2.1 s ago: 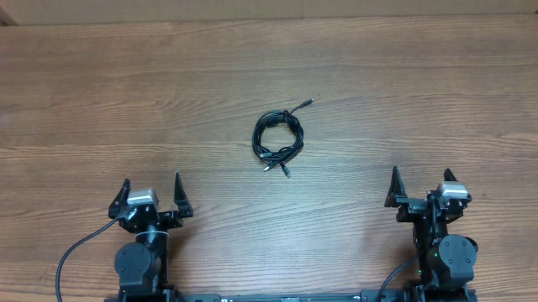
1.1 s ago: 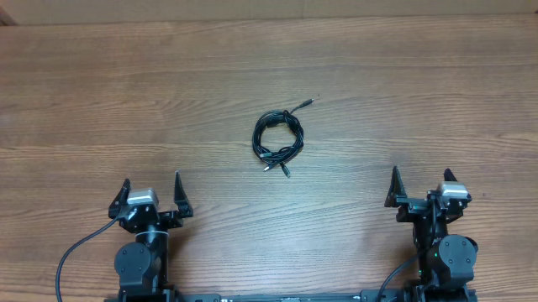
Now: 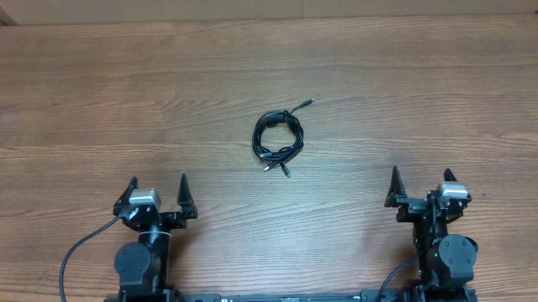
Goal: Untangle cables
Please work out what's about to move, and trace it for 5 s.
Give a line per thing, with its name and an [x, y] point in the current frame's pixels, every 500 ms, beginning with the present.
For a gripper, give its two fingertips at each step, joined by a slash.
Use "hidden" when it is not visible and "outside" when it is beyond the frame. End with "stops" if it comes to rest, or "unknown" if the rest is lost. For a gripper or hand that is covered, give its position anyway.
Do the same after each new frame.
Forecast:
robot's left gripper: [139, 179]/[184, 176] [143, 163]/[191, 166] [185, 75]/[234, 90] [238, 113]/[274, 122] [240, 135]/[275, 140] [240, 138]/[275, 143] [238, 137]/[272, 141] [233, 138]/[268, 143] [224, 101]/[263, 107] [256, 88]/[289, 88] [231, 82]/[259, 74]
robot's right gripper: [397, 169]/[444, 170] [397, 169]/[444, 170] [397, 169]/[444, 170] [397, 169]/[444, 170] [397, 169]/[444, 170] [397, 169]/[444, 170] [379, 171]/[423, 162] [388, 123]/[436, 103] [347, 51]/[377, 50] [330, 68]/[362, 70] [316, 74]/[347, 74]

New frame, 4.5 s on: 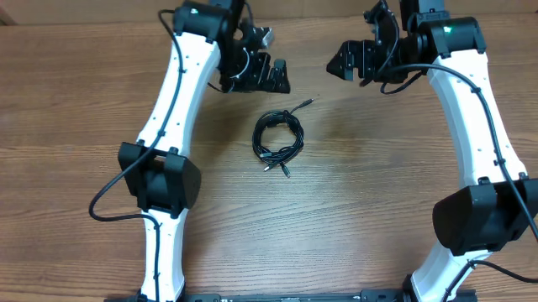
black coiled cable bundle: [278, 138] [278, 138] [278, 138] [278, 138] [271, 136] [266, 130] [310, 122] [326, 124] stops
robot's left gripper: [256, 88]/[289, 88] [231, 82]/[259, 74] [218, 88]/[251, 84] [215, 84]/[249, 82] [214, 87]/[248, 84] [211, 89]/[246, 86] [207, 89]/[243, 87] [207, 91]/[243, 89] stops
robot's right gripper: [330, 68]/[362, 70] [316, 74]/[347, 74] [302, 129]/[326, 130] [299, 130]/[322, 151] [282, 144]/[286, 150] [286, 140]/[286, 140] [301, 74]/[301, 74] [298, 95]/[342, 89] [317, 110]/[357, 117] [332, 105]/[358, 124] [336, 130]/[345, 140]

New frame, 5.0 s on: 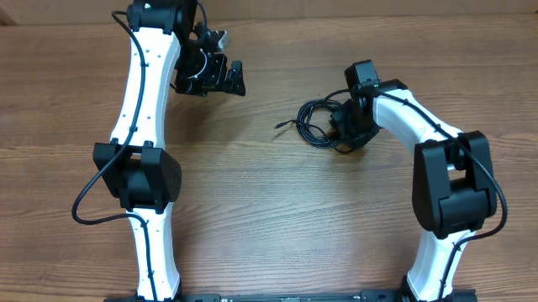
black coiled cable bundle: [324, 125] [316, 96] [311, 74] [313, 59] [316, 27] [325, 5] [330, 3] [334, 3] [337, 6] [340, 8] [361, 6]
robot's left gripper: [208, 93]/[244, 92] [207, 95]/[243, 95] [214, 88]/[248, 90] [252, 69]/[272, 80] [264, 60]/[280, 69] [285, 35]/[283, 38] [286, 15]/outside [285, 14]/outside outside outside/[306, 9] outside/[299, 8]
robot's right gripper: [336, 130]/[345, 140] [328, 117]/[328, 117] [335, 87]/[335, 87] [342, 67]/[342, 67] [343, 27]/[343, 27] outside outside outside outside outside outside

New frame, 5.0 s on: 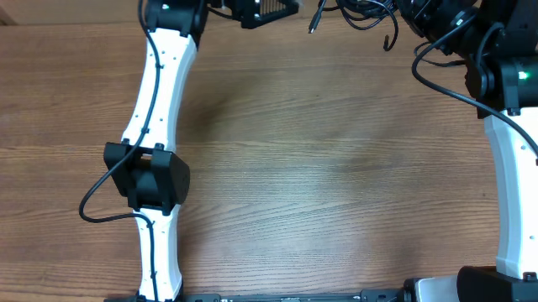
robot's left gripper: outside/[299, 8] outside/[316, 19] outside/[317, 14] outside outside outside outside outside outside stops
robot's right gripper: outside outside outside outside [396, 1]/[396, 1] outside outside outside outside outside outside

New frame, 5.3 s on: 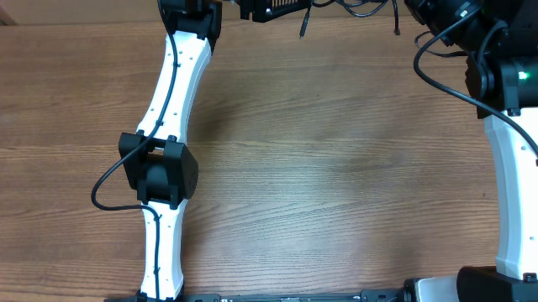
black coiled cable bundle: [356, 2] [350, 2] [341, 3] [287, 17] [266, 34] [286, 37] [292, 36] [296, 35] [293, 35] [290, 35] [286, 36]
robot's left gripper: outside/[310, 1] outside/[310, 2] outside outside outside outside outside stops
robot's right gripper: outside outside outside outside/[423, 3] [306, 29]/[345, 27] [303, 23]/[337, 2] [309, 34]/[340, 15] outside outside outside outside

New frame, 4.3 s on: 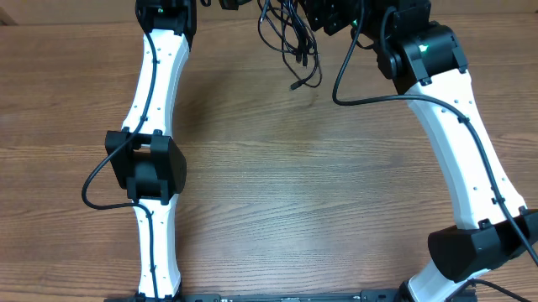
black coiled cable bundle: [292, 35] [288, 36] [283, 36] [277, 36] [267, 39] [277, 34] [277, 43] [253, 28] [248, 67] [245, 76] [253, 47]
robot's left gripper: outside outside outside outside outside outside outside outside [226, 51]/[226, 51] [252, 18]/[252, 18] outside
robot's right gripper: outside outside outside outside outside [300, 3]/outside [281, 15]/[324, 0] outside/[354, 1] [330, 8]/[365, 21] [327, 39]/[367, 51] [299, 33]/[331, 62]

